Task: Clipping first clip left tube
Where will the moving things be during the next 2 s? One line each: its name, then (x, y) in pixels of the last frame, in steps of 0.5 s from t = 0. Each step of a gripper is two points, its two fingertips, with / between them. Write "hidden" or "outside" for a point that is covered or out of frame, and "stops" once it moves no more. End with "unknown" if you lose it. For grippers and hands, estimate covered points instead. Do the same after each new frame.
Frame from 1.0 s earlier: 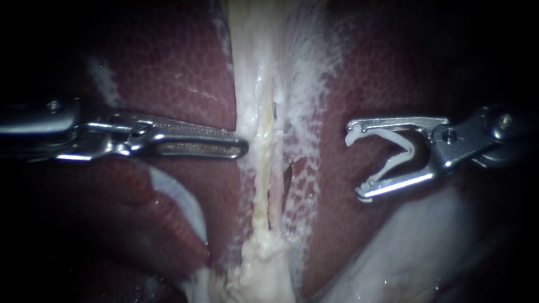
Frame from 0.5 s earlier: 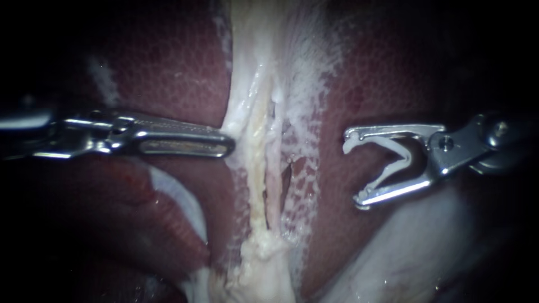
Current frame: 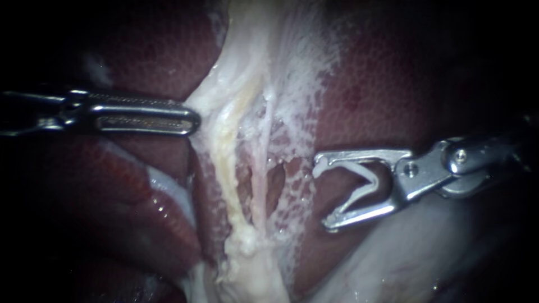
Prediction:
white surgical clip: (345, 189) (296, 221) (277, 222) (260, 226) (246, 233)
right gripper: (316, 159)/(325, 229) (267, 194)/(275, 256) (251, 197)/(255, 256) (237, 203)/(237, 259) (225, 212)/(221, 268)

